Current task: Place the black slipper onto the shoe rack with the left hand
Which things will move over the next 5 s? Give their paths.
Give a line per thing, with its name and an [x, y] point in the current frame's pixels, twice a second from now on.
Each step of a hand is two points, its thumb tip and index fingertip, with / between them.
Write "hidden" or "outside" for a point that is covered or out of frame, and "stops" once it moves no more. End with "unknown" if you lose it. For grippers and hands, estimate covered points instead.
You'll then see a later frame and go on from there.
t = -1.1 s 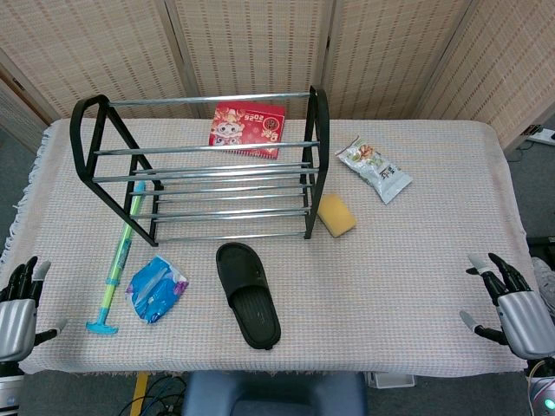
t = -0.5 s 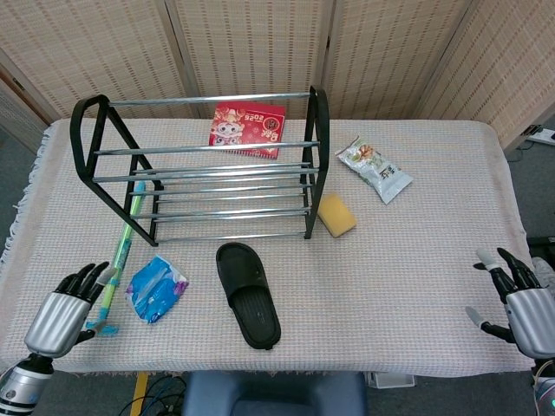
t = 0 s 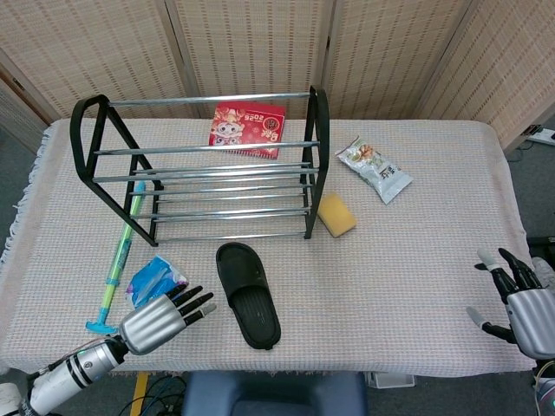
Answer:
black slipper: [248, 295] [248, 295] [248, 295] [248, 295] [248, 295] [248, 295] [248, 295] [249, 295] [239, 290] [235, 269] [233, 240]
left robot hand: [196, 318]/[215, 306] [237, 329]/[261, 321] [256, 336]/[279, 333] [259, 336]/[281, 334] [258, 332]/[281, 328] [256, 330]/[279, 325] [255, 330]/[278, 326] [255, 330]/[278, 327] [246, 326]/[270, 323] [243, 311]/[265, 306] [245, 280]/[267, 274]
right robot hand: [467, 308]/[479, 250] [475, 309]/[487, 251] [480, 308]/[495, 251] [484, 307]/[500, 250] [487, 307]/[504, 250] stops

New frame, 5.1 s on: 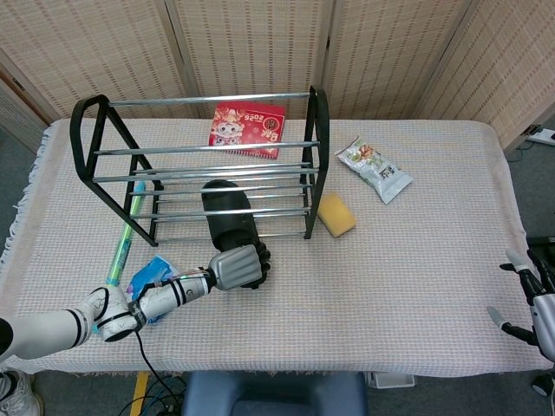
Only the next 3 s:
black slipper: [232, 233] [226, 225] [227, 224] [227, 223] [225, 219] [223, 213] [222, 212]
left robot hand: [245, 273]/[267, 267] [241, 263]/[259, 251] [237, 266]/[255, 251] [232, 274]/[250, 260] [227, 275]/[242, 263] [220, 269]/[233, 258] [216, 270]/[229, 256]

